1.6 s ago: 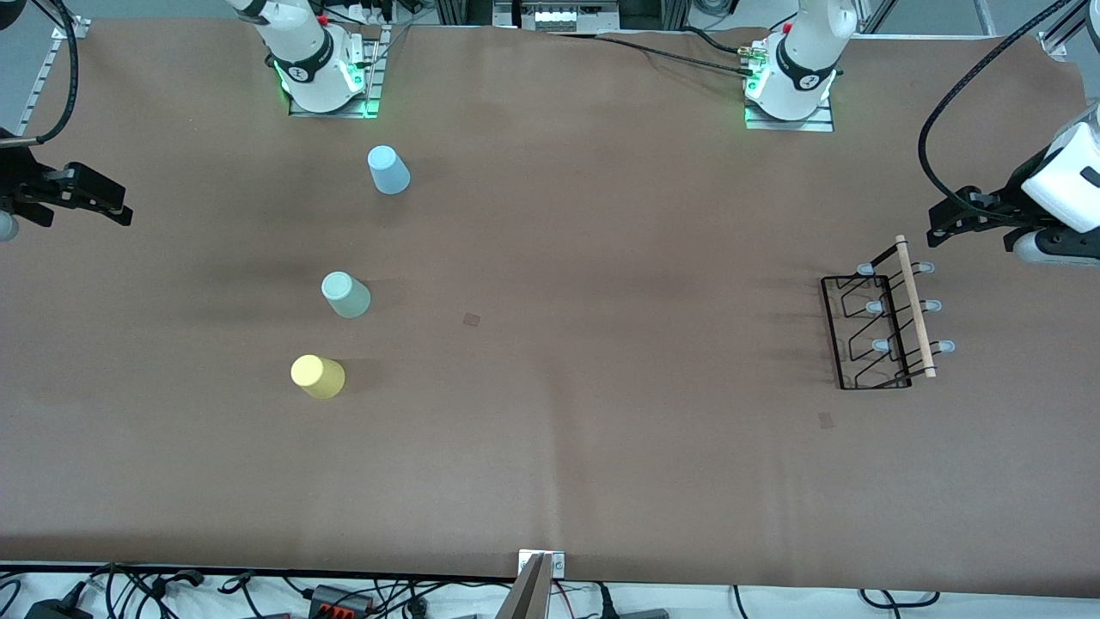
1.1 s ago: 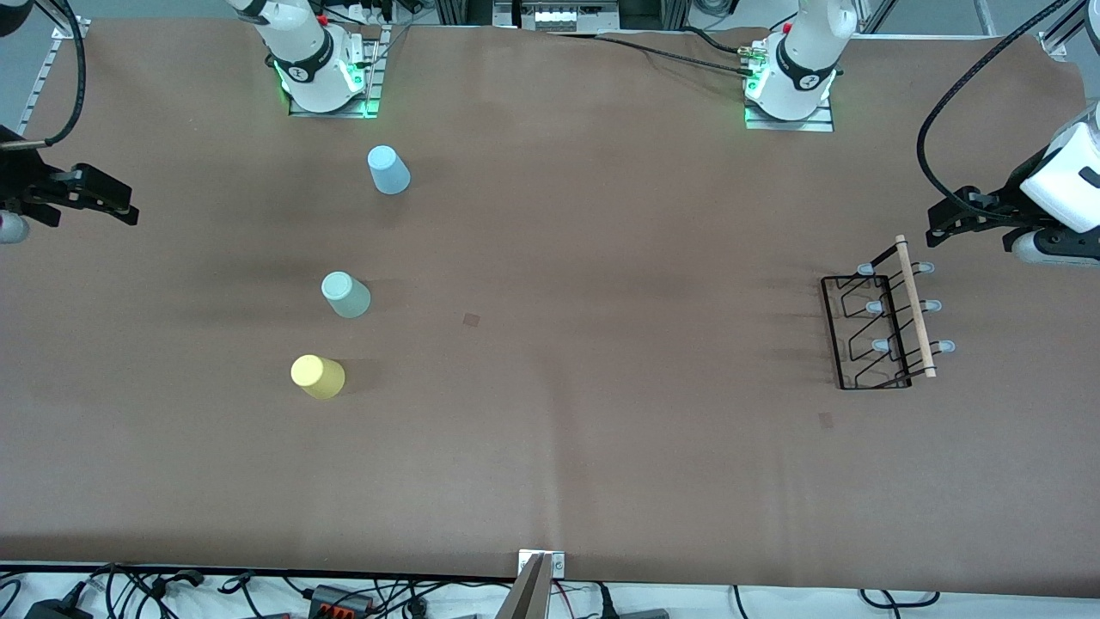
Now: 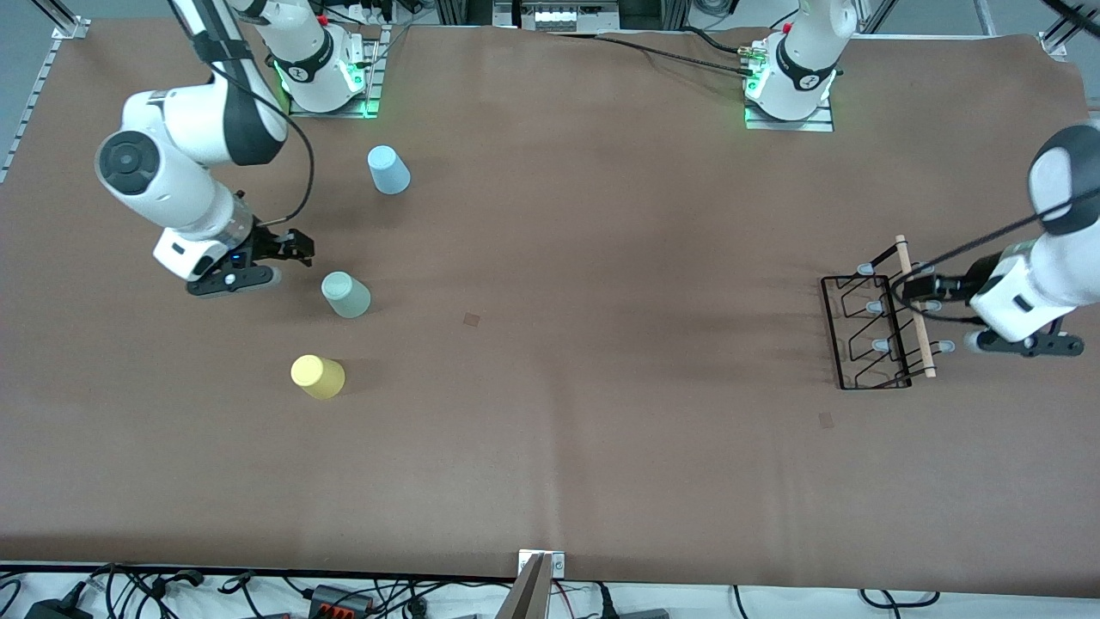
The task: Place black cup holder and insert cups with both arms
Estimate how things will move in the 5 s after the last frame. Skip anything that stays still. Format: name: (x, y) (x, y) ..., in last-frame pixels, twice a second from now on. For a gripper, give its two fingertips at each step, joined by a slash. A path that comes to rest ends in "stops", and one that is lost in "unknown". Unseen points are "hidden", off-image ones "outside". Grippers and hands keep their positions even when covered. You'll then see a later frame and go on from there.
black wire cup holder with wooden handle: (882, 320) (882, 320) (882, 320) (872, 319) (826, 314) (767, 309) (668, 299) (605, 292) (588, 290) stops
pale green cup: (346, 294) (346, 294) (346, 294) (346, 294) (346, 294) (345, 295) (344, 300) (331, 288) (316, 265) (319, 262) (364, 247)
robot's left gripper: (907, 297)/(965, 300) (898, 318)/(949, 319) (899, 312)/(922, 312) (908, 311)/(917, 312) (914, 315)/(924, 316) (788, 290)/(798, 292) (672, 268)/(681, 270) (603, 276)/(612, 276) (582, 277)/(591, 277) (572, 282)/(604, 284) (675, 301)/(734, 295)
robot's right gripper: (257, 272)/(306, 263) (275, 281)/(323, 271) (296, 297)/(342, 287) (312, 293)/(357, 284) (322, 291)/(365, 282) (318, 292)/(362, 284) (325, 294)/(356, 288) (312, 288)/(344, 281) (291, 256)/(326, 250) (292, 255)/(327, 248) (338, 238)/(373, 236)

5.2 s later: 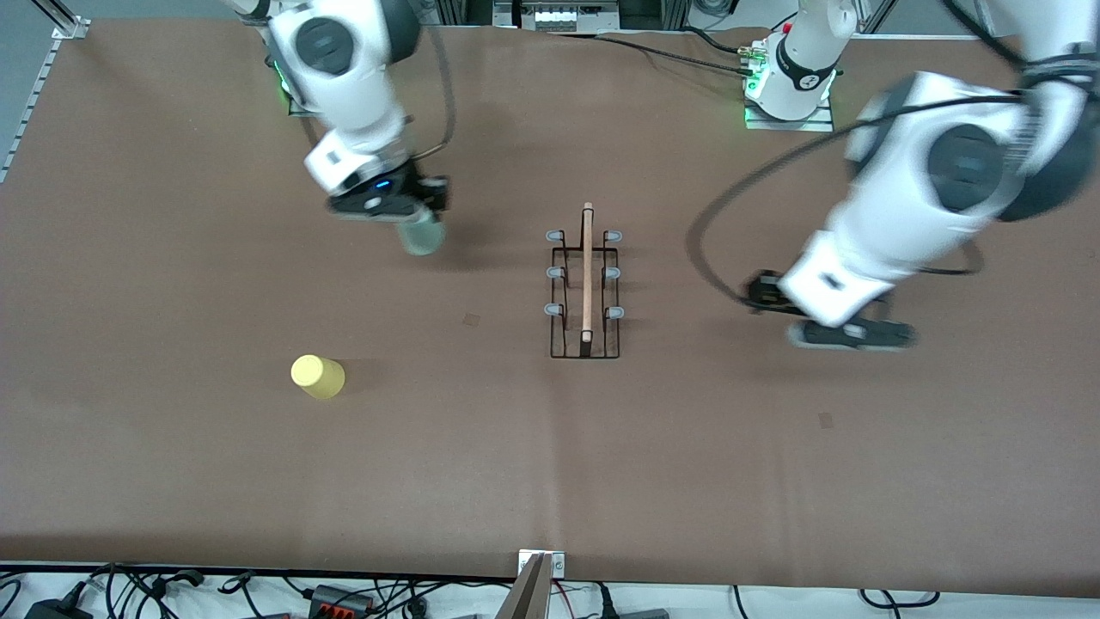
pale green cup: (419, 230) (526, 196) (539, 209) (549, 221) (554, 234) (559, 247) stops
robot's left gripper: (759, 308)/(822, 311) (918, 294)/(986, 308) (933, 275)/(1003, 287) (922, 273)/(992, 287) (922, 273)/(992, 287) (922, 273)/(991, 287) (924, 273)/(993, 287) (925, 274)/(995, 287) (925, 273)/(994, 287) (919, 268)/(990, 282) (921, 266)/(990, 275)
robot's right gripper: (401, 217)/(437, 218) (509, 181)/(543, 187) (526, 192)/(561, 198) (531, 206)/(564, 211) (535, 217)/(572, 222) (479, 228)/(529, 237) (300, 286)/(354, 280) (273, 348)/(322, 332) (287, 371)/(334, 355) (293, 386)/(339, 369) (292, 391)/(329, 377)

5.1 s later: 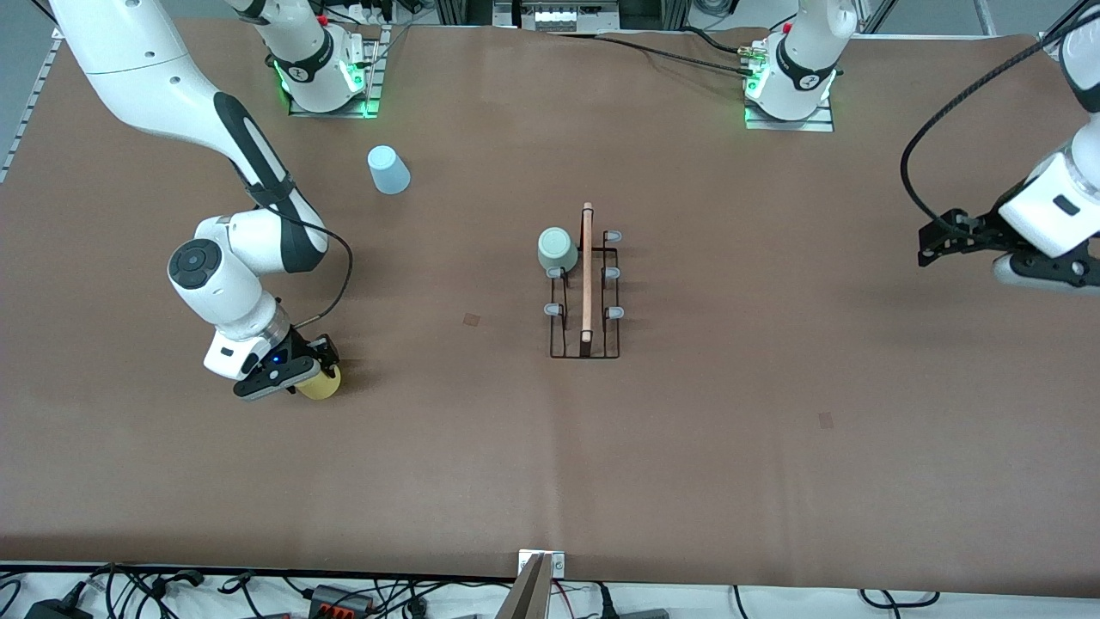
yellow cup: (314, 377) (311, 373) (361, 352) (472, 310) (536, 304) (551, 306) (551, 309) stops
robot's right gripper: (293, 391)/(329, 376) (295, 389)/(328, 376) (317, 355)/(354, 343) (448, 298)/(485, 300) (515, 301)/(552, 304) (530, 307)/(565, 309) (532, 307)/(566, 309) (508, 317)/(557, 321) (325, 300)/(382, 314) (130, 259)/(188, 276) (20, 218)/(92, 227)

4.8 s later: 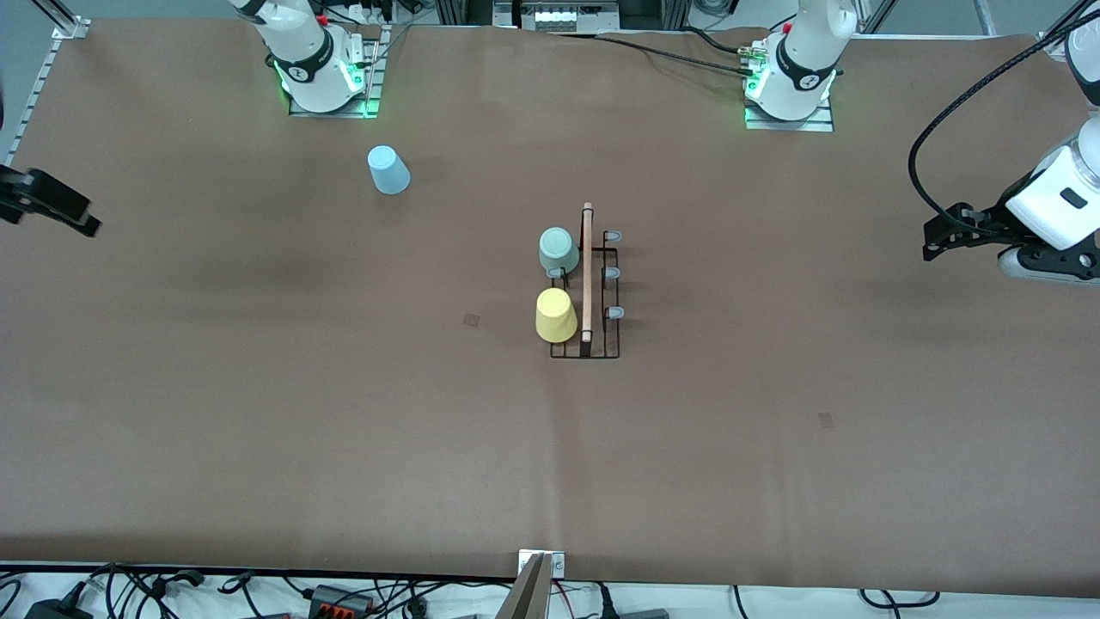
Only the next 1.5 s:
robot's right gripper: (25, 219)/(95, 231) (42, 212)/(113, 219) (20, 191)/(93, 200) (41, 191)/(112, 198)

